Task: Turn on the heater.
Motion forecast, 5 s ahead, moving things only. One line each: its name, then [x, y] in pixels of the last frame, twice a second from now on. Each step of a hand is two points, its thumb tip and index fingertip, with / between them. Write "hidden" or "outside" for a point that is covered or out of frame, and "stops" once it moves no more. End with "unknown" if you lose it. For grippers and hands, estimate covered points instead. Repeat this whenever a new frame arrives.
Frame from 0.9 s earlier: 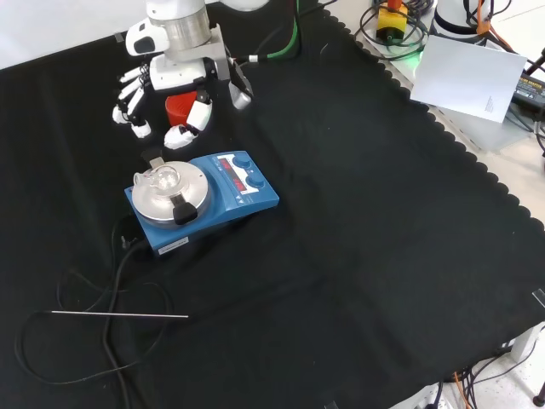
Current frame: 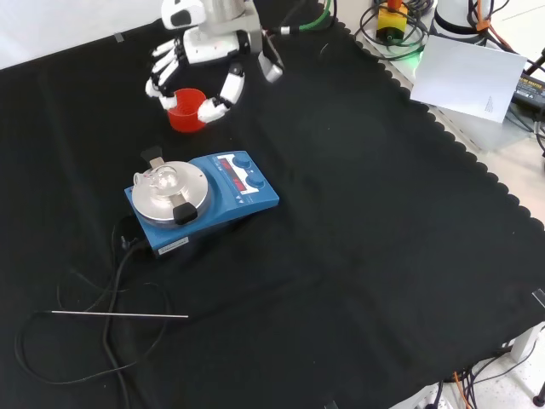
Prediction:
white five-fingered robot hand: [203, 116]/[172, 105] [213, 99]/[167, 92] [220, 84]/[174, 89] [234, 78]/[190, 92] [252, 79]/[210, 96] [271, 81]/[231, 101] [294, 89]/[255, 112] [300, 102]/[262, 126] [302, 115]/[265, 141] [304, 125]/[268, 152] [305, 131]/[268, 157]

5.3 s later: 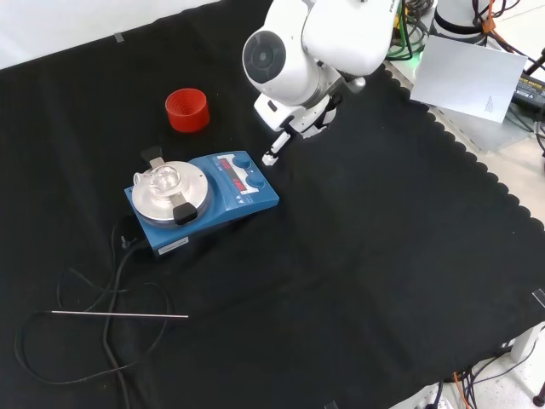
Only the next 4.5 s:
white five-fingered robot hand: [304, 135]/[267, 162] [303, 141]/[267, 169] [301, 144]/[264, 171] [298, 146]/[262, 173] [297, 146]/[261, 173] [295, 148]/[258, 175] [293, 149]/[256, 175] [294, 149]/[256, 175] [294, 149]/[255, 175] [290, 149]/[249, 175]

